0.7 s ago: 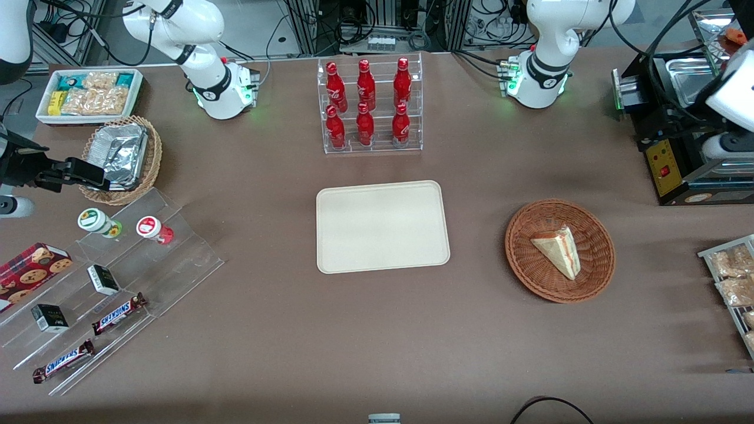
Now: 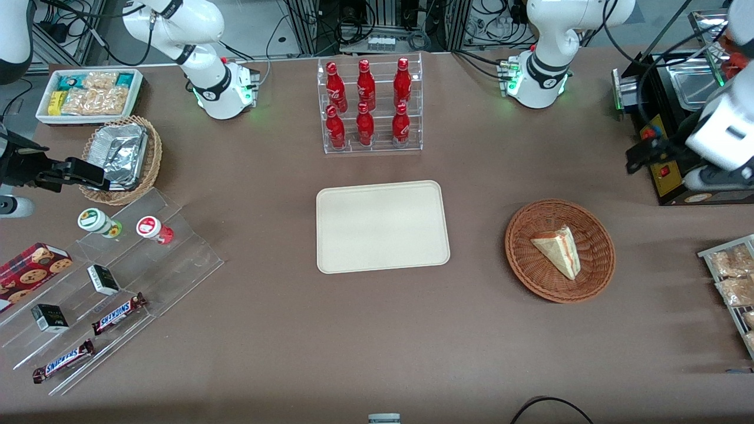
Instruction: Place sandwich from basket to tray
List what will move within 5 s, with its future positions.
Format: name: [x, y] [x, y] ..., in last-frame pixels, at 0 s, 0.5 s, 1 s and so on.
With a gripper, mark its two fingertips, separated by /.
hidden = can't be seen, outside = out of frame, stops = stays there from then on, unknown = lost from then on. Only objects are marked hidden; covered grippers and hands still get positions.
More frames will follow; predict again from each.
triangular sandwich: [561, 251] [561, 251] [561, 251] [561, 251] [561, 250] [558, 248] [524, 231] [437, 221] [399, 222] [387, 221] [386, 220]
gripper: [629, 171]/[677, 168] [580, 219]/[614, 205] [560, 242]/[587, 223] [552, 245]/[577, 227] [553, 244]/[571, 229] [558, 236]/[566, 230] [523, 206]/[529, 203] [429, 197]/[435, 196] [397, 206]/[402, 205] [381, 207]/[386, 206] [371, 207]/[395, 205]

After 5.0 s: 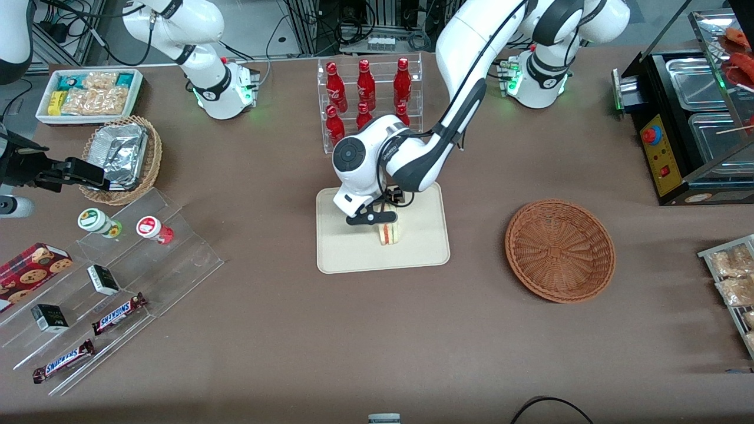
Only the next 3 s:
gripper: [370, 207]/[396, 204] [379, 199]/[413, 193] [465, 180]/[508, 169] [553, 162]/[601, 155] [594, 136]/[645, 133] [607, 147]/[656, 146] [610, 155]/[661, 153]

